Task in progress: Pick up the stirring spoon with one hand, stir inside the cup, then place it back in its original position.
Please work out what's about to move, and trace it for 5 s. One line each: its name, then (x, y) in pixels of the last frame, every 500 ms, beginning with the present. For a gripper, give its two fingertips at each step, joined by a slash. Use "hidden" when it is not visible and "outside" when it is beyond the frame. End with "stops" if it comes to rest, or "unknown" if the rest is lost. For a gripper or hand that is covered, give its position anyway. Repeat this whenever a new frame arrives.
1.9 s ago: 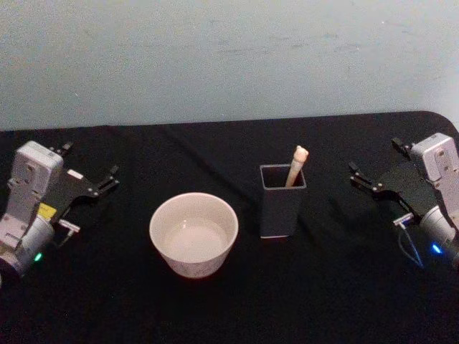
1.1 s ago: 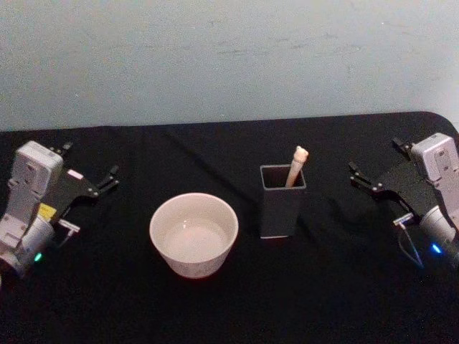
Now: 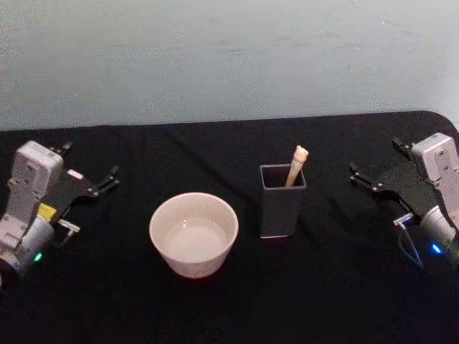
metal spoon with cream bear handle: (289, 185) (289, 185) (289, 185) (289, 185) (289, 185) (289, 185) (289, 185) (289, 184) (290, 181) (290, 168) (291, 150)
robot's right gripper: (355, 166)/(396, 143) (352, 167)/(393, 144) (333, 192)/(367, 167) (314, 193)/(342, 169) (289, 171)/(318, 149) (278, 168)/(307, 146) (280, 166)/(306, 147) (287, 161)/(300, 151) (291, 159)/(298, 154) (291, 147)/(298, 142) (297, 122)/(304, 116)

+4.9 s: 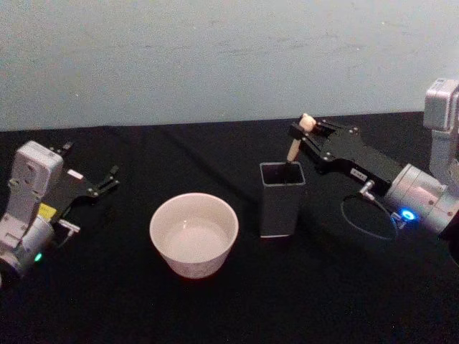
metal spoon with cream bear handle: (291, 156) (293, 129) (251, 142) (212, 177) (197, 194) (200, 199) (212, 203) (200, 219) (204, 213) (207, 207) (206, 209)
robot's right gripper: (296, 126)/(303, 121) (300, 99)/(307, 92) (260, 105)/(267, 98) (211, 150)/(216, 141) (192, 173)/(197, 164) (193, 177)/(198, 168) (205, 182)/(211, 173) (194, 199)/(198, 189) (178, 189)/(183, 180) (192, 178)/(197, 169) (204, 189)/(209, 179)

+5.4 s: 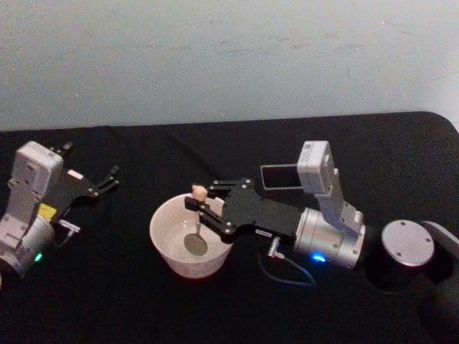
metal spoon with cream bear handle: (198, 220) (188, 208) (203, 200) (200, 204) (191, 209) (191, 212) (204, 208) (207, 208) (193, 211) (185, 211) (197, 203)
robot's right gripper: (190, 199)/(195, 189) (176, 187)/(182, 178) (195, 177)/(200, 168) (203, 189)/(208, 180) (183, 199)/(188, 189) (180, 183)/(186, 174) (197, 180)/(202, 172) (205, 193)/(210, 184) (185, 205)/(190, 195) (173, 188)/(179, 179) (193, 179)/(199, 171)

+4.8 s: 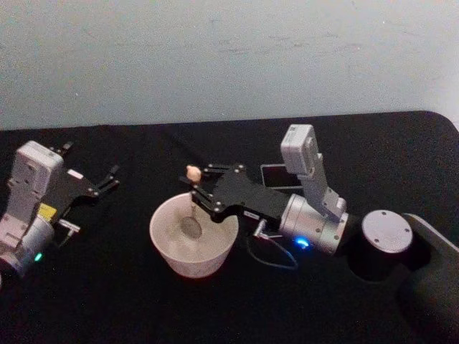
metal spoon with cream bear handle: (192, 202) (204, 204) (218, 179) (244, 143) (295, 125) (300, 139) (287, 164) (281, 180) (282, 182) (284, 183) (288, 184)
robot's right gripper: (184, 180)/(189, 171) (199, 182)/(205, 174) (206, 163)/(211, 154) (241, 119)/(247, 110) (294, 98)/(301, 89) (299, 111)/(306, 103) (283, 139)/(289, 131) (278, 155)/(283, 148) (278, 160)/(283, 153) (276, 161)/(284, 151) (269, 167)/(290, 144)

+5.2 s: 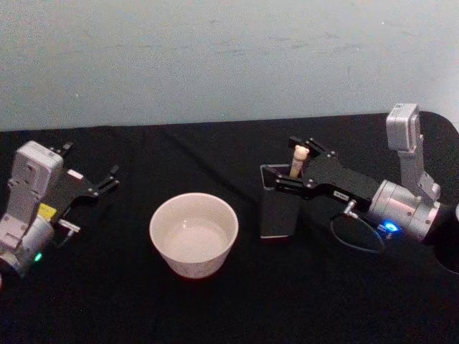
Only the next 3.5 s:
robot's right gripper: (268, 170)/(292, 142) (272, 156)/(299, 128) (327, 105)/(366, 89) (316, 144)/(353, 131) stops

